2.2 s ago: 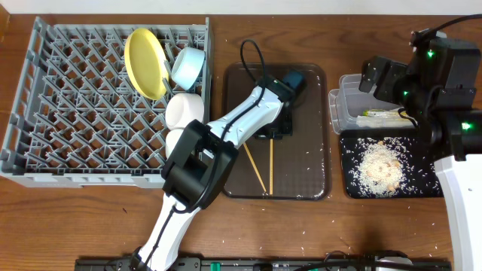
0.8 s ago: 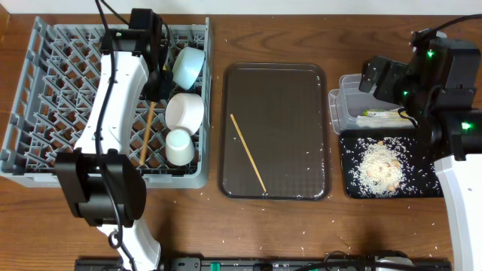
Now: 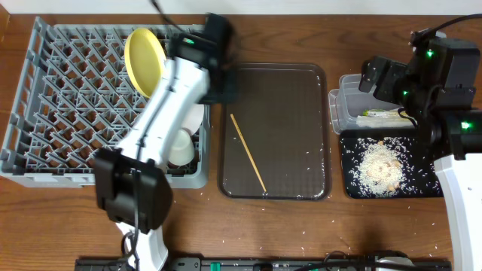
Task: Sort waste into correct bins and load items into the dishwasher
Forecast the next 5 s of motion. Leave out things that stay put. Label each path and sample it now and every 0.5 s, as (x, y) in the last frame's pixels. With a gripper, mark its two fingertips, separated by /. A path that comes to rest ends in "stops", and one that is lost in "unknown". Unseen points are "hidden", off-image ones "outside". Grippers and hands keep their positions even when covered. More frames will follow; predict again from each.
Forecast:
wooden chopstick: (249, 153) (249, 153) (250, 153) (253, 152) (256, 152) hidden (139, 123) (156, 132) (154, 134) stops
robot's left gripper: (215, 97)/(228, 97) (232, 127)/(244, 124) (238, 140)/(249, 136) (250, 143)/(251, 142) (250, 126)/(251, 126) (155, 92)/(156, 92) (138, 104)/(140, 104) (135, 103)/(153, 106) (149, 107)/(181, 110) (162, 124)/(200, 126) (178, 142)/(217, 147)

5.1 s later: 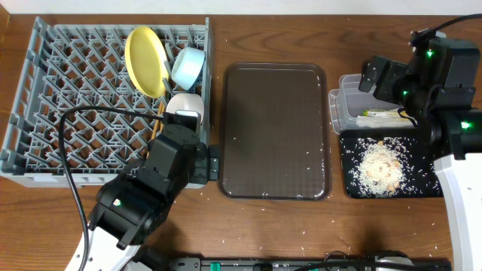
robot's left gripper: (178, 142)/(217, 148) (168, 131)/(206, 133) (137, 157)/(173, 154) (125, 155)/(162, 152) (121, 156)/(159, 152) stops
robot's right gripper: (365, 65)/(406, 77) (365, 65)/(406, 77) (365, 65)/(406, 77) (365, 65)/(406, 77) (365, 65)/(406, 77) (365, 65)/(406, 77) (365, 66)/(406, 78) (365, 72)/(409, 78) (360, 132)/(401, 134) (355, 150)/(395, 151) (355, 153)/(395, 155)

